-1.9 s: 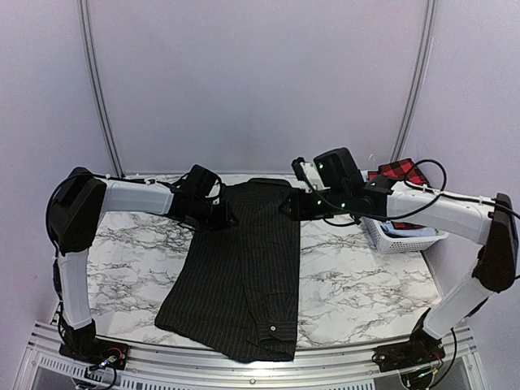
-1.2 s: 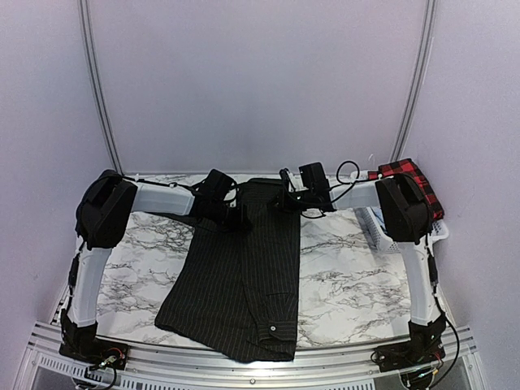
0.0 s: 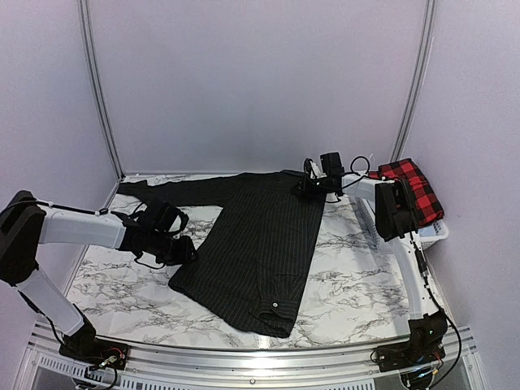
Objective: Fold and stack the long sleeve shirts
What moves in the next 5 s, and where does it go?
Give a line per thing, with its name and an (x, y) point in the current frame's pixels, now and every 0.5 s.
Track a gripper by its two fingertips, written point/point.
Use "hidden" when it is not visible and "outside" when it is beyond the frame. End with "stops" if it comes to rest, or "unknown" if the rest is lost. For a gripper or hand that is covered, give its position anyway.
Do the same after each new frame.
black pinstriped long sleeve shirt: (249, 244) (251, 244) (260, 255) (262, 256) (271, 255) (271, 255) (271, 255) (272, 255) stops
robot's left gripper: (190, 259)/(199, 258) (193, 280)/(199, 281) (215, 321)/(222, 323) (191, 269)/(205, 268) (149, 198)/(162, 191) (136, 198)/(148, 191) (138, 204)/(145, 200) (157, 189)/(157, 189) (180, 226)/(198, 225) (172, 209)/(189, 203) (192, 204)/(200, 201)
robot's right gripper: (291, 191)/(295, 193) (278, 190)/(287, 192) (276, 244)/(288, 243) (289, 250)/(300, 250) (293, 249)/(305, 248) (288, 230)/(302, 228) stops

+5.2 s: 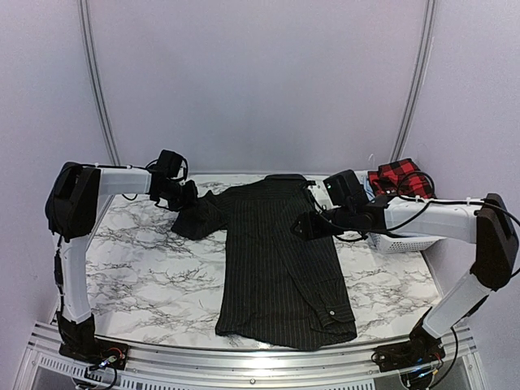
robot's left gripper: (197, 204)/(198, 203) (209, 196)/(209, 196) (217, 194)/(217, 194) (203, 264)/(213, 264) (181, 229)/(198, 226) (183, 244)/(197, 239) (183, 246)/(198, 242) (181, 242)/(195, 238) (183, 242)/(194, 239) (190, 242)/(195, 240) (204, 228)/(204, 228)
robot's right gripper: (290, 230)/(304, 228) (265, 218)/(280, 212) (230, 215)/(246, 205) (238, 214)/(255, 205) (245, 226)/(263, 218) (250, 223)/(268, 215) (251, 226)/(269, 219) (252, 229)/(270, 221) stops

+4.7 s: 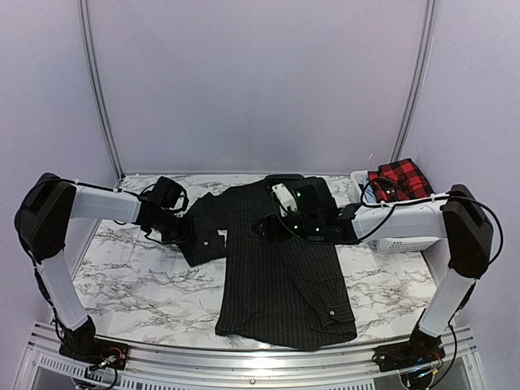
robot's left gripper: (195, 238)/(196, 237) (210, 228)/(210, 228) (217, 234)/(217, 234) (217, 236)/(217, 236) (202, 223)/(212, 225) (195, 274)/(204, 273) (204, 319)/(216, 320) (216, 326)/(224, 326) (208, 323)/(208, 323) (198, 309)/(198, 309) (241, 308)/(241, 308)
robot's right gripper: (252, 228)/(270, 221) (247, 232)/(263, 219) (226, 247)/(235, 226) (215, 250)/(219, 239) (224, 235)/(224, 235) (245, 172)/(245, 172) (267, 127)/(267, 127) (273, 117)/(273, 117) (275, 107)/(275, 107) (298, 90)/(298, 90) (317, 90)/(317, 90)

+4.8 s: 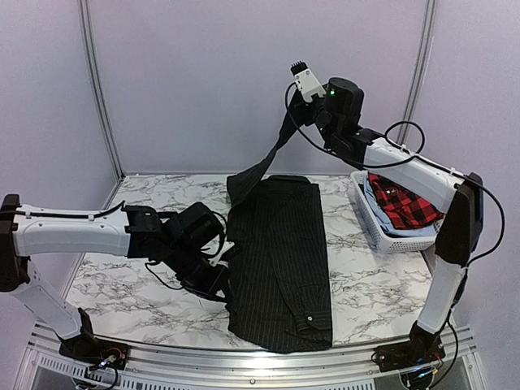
black pinstriped long sleeve shirt: (279, 255) (285, 257) (292, 258) (295, 259) stops
robot's left gripper: (230, 301)/(230, 301) (254, 312)/(254, 312) (265, 316)/(265, 316) (278, 314)/(278, 314) (288, 315)/(288, 315) (296, 317)/(296, 317) (299, 322)/(299, 322) (298, 330)/(299, 330) (296, 330)/(304, 333) (280, 256)/(288, 256) (261, 247)/(265, 247)
robot's right gripper: (309, 90)/(309, 90) (340, 88)/(340, 88) (348, 92)/(348, 92) (351, 83)/(351, 83) (354, 72)/(354, 72) (353, 77)/(353, 77) (353, 90)/(353, 90) (359, 100)/(359, 100) (358, 106)/(358, 106) (354, 116)/(354, 116) (350, 123)/(350, 123)

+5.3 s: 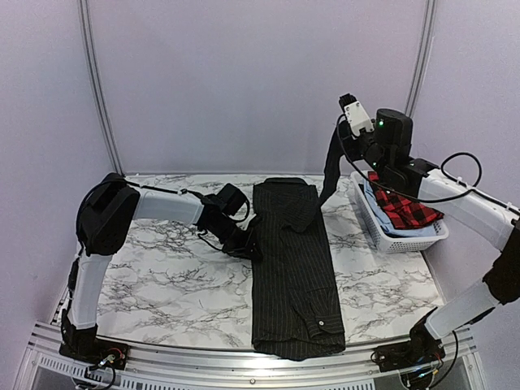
black pinstriped long sleeve shirt: (296, 262) (295, 262) (294, 263) (294, 263) (293, 267) (294, 272) stops
robot's left gripper: (258, 259)/(261, 258) (256, 277)/(262, 277) (255, 294)/(261, 295) (258, 318)/(264, 320) (258, 322)/(267, 324) (237, 262)/(246, 259) (246, 257)/(255, 254) stops
robot's right gripper: (346, 128)/(346, 128) (341, 130)/(341, 130) (336, 134)/(336, 134) (332, 135)/(332, 135) (311, 156)/(311, 156) (294, 257)/(294, 257) (288, 280)/(288, 280) (285, 298)/(292, 284) (305, 295)/(316, 289) (312, 300)/(323, 297) (315, 297)/(323, 295)

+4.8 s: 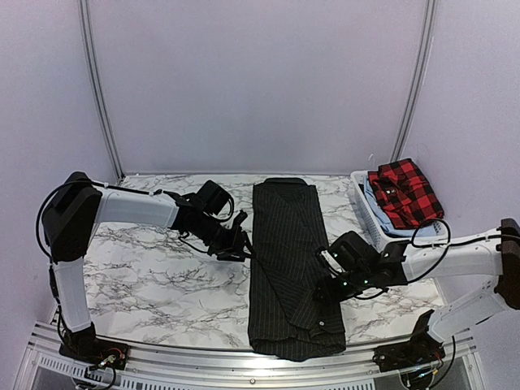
robot's left gripper: (244, 259)/(255, 257) (244, 259)/(255, 257) (244, 260)/(255, 257) (236, 269)/(249, 267) (233, 290)/(245, 290) (227, 304)/(239, 307) (230, 308)/(241, 312) (244, 311)/(244, 311) (233, 308)/(244, 312) (238, 316)/(244, 319) (257, 307)/(257, 307)
robot's right gripper: (314, 296)/(325, 293) (315, 299)/(315, 299) (288, 294)/(288, 294) (269, 308)/(278, 300) (305, 242)/(315, 243) (304, 241)/(312, 244) (303, 244)/(310, 246) (305, 241)/(305, 241) (305, 235)/(305, 235) (305, 234)/(305, 234) (309, 229)/(309, 229)

